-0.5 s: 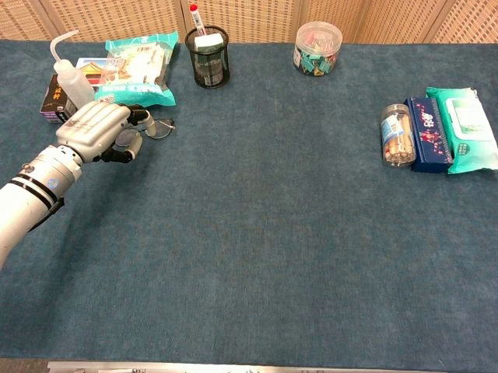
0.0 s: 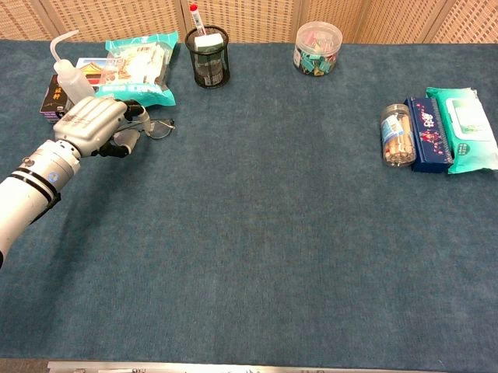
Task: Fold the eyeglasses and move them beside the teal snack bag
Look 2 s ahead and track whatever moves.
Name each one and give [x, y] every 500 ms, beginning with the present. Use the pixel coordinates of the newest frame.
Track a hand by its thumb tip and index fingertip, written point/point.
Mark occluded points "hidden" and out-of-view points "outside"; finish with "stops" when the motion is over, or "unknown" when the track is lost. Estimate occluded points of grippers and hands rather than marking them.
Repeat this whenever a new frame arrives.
white robot hand: [137, 133]/[148, 129] [136, 134]/[146, 134] [124, 127]/[138, 123] [28, 84]/[46, 64] outside

